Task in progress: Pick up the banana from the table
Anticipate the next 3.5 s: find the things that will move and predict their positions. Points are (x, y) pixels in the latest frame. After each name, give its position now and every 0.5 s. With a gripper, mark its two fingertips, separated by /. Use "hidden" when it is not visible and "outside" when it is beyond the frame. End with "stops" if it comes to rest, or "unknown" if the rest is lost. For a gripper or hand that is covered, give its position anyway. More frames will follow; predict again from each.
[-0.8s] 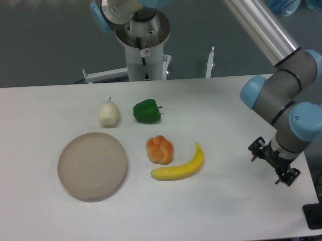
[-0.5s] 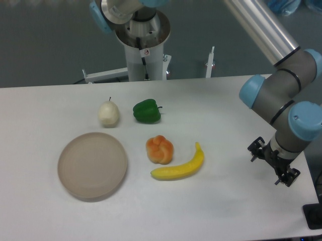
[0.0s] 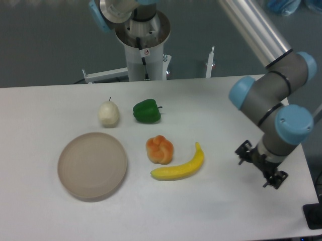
yellow banana: (182, 167) (182, 167) (182, 167) (185, 168) (188, 170) (191, 171) (225, 162) (244, 153)
gripper: (266, 184)/(243, 164) (228, 188)/(206, 168) (211, 190)/(190, 170) (197, 178)/(178, 160) (188, 175)/(183, 169) (195, 173)/(195, 173) (231, 165)/(231, 165) (255, 150)/(255, 150)

